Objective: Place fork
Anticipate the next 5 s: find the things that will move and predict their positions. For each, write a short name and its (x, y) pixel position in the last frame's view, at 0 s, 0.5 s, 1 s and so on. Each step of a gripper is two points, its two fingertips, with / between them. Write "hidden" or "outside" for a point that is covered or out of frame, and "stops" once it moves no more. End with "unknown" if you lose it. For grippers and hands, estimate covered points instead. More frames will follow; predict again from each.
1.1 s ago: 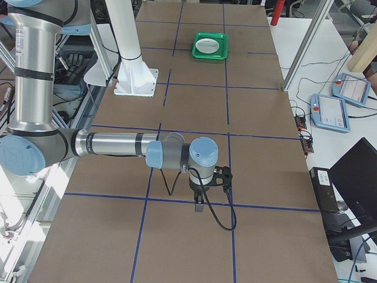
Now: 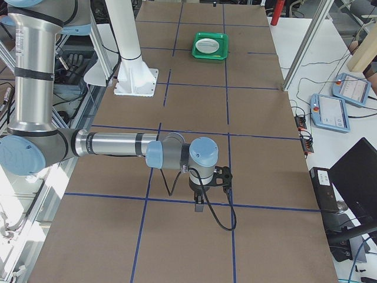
right gripper: (214, 7)/(214, 5) (214, 18)/(214, 17) (213, 30)/(213, 28) (213, 37)/(213, 36) (211, 41)/(211, 40) (210, 45)/(210, 44) (209, 46)/(209, 44) (209, 46)/(209, 45) (209, 45)/(209, 44) (209, 43)/(209, 42) (210, 39)/(210, 38)

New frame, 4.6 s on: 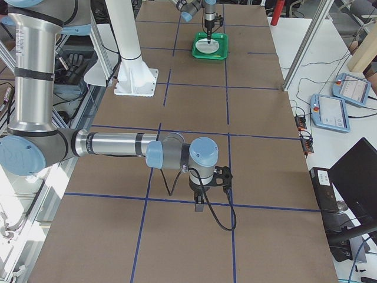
right gripper: (209, 43)/(209, 42) (210, 38)/(210, 37) (211, 36)/(211, 35) (211, 36)/(211, 34) (211, 35)/(211, 34) (216, 23)/(216, 21) (221, 9)/(221, 8) outside outside outside outside

